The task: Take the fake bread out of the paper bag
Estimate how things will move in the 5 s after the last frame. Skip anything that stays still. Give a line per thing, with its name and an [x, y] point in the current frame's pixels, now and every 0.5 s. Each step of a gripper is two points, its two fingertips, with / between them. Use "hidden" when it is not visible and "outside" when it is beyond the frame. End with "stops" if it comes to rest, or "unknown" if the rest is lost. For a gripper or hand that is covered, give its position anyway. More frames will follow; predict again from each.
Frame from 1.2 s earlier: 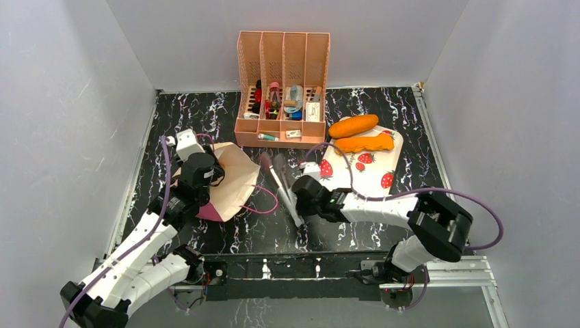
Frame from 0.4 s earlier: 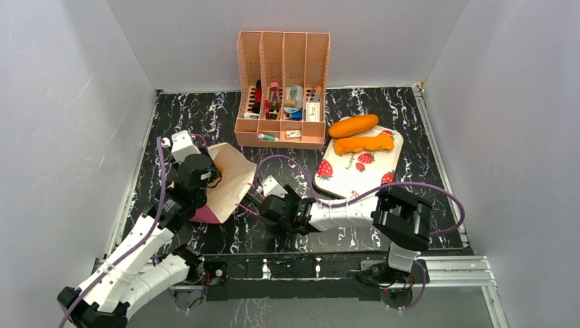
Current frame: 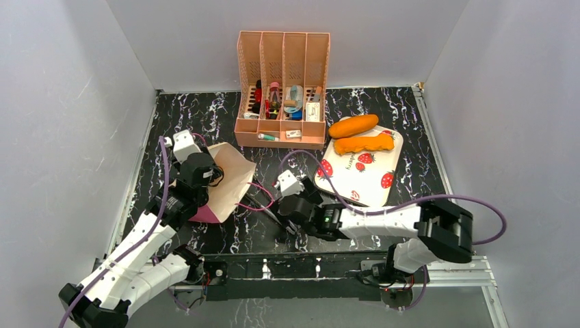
paper bag with pink handles: [216, 182] [216, 182] [216, 184] [215, 185] [206, 187] [201, 189] [199, 189] stops
metal tongs: [275, 213] [275, 212] [274, 213] [273, 212] [273, 211] [272, 210] [271, 210] [270, 211] [270, 212] [280, 207] [293, 201]
robot's left gripper: [199, 165]/[209, 161] [198, 167]/[209, 163] [197, 170]/[209, 166] [197, 173]/[208, 168] [194, 178]/[205, 172] [193, 183]/[204, 176] [192, 183]/[203, 176] [189, 181]/[201, 173] [186, 181]/[198, 173] [186, 182]/[198, 173] [196, 186]/[206, 179]
robot's right gripper: [281, 208]/[302, 193] [271, 213]/[289, 199] [268, 221]/[285, 207] [263, 218]/[280, 204] [264, 220]/[281, 207] [265, 219]/[277, 210] [259, 216]/[271, 206] [256, 217]/[273, 204] [262, 211]/[265, 209] [276, 215]/[278, 213] [296, 203]/[299, 202]

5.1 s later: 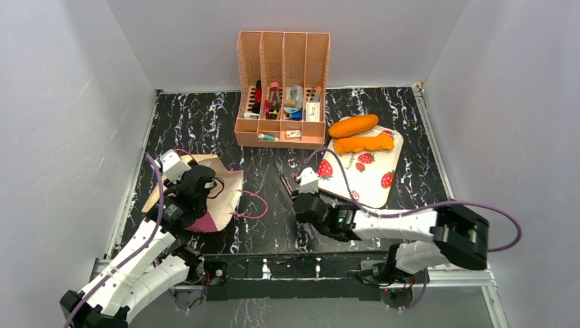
paper bag with pink handles: [196, 191] [197, 189] [199, 187] [206, 186] [213, 188] [220, 191] [219, 190] [218, 190] [218, 189] [216, 188] [212, 187]
metal tongs: [295, 200] [290, 213] [284, 225] [265, 220] [264, 217] [263, 213] [256, 211] [252, 203] [250, 193] [244, 190] [235, 190]
robot's left gripper: [192, 184]/[203, 176] [205, 189]/[214, 183] [215, 181]/[223, 176] [226, 178]/[230, 176] [237, 187]/[240, 187] [234, 187]/[237, 187] [237, 186]/[240, 186] [234, 184]/[237, 184] stops
robot's right gripper: [294, 206]/[297, 204] [294, 208]/[297, 207] [287, 233]/[289, 231] [264, 228]/[266, 226] [263, 219]/[266, 217] [263, 218]/[267, 217] [254, 213]/[259, 215] [253, 199]/[257, 203] [252, 190]/[255, 196] [243, 191]/[245, 197] [236, 190]/[239, 197]

